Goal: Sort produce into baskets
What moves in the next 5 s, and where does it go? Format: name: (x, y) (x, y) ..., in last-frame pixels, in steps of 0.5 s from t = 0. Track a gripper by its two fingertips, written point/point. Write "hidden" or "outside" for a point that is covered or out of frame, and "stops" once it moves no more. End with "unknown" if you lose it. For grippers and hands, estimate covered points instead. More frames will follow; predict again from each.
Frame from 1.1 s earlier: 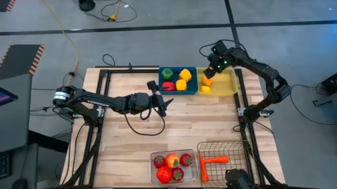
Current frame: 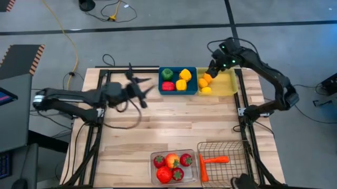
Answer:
robot's left gripper: (154, 79)/(157, 86) (133, 83)/(133, 83) (128, 90)/(128, 90) (125, 93)/(125, 93) (126, 94)/(126, 94) (126, 94)/(126, 94) (126, 94)/(126, 94) (127, 98)/(127, 98) stops
robot's right gripper: (205, 73)/(212, 67) (208, 82)/(211, 74) (213, 87)/(214, 84) (216, 92)/(216, 92) (216, 90)/(216, 90) (214, 91)/(214, 90) (212, 94)/(212, 93) stops

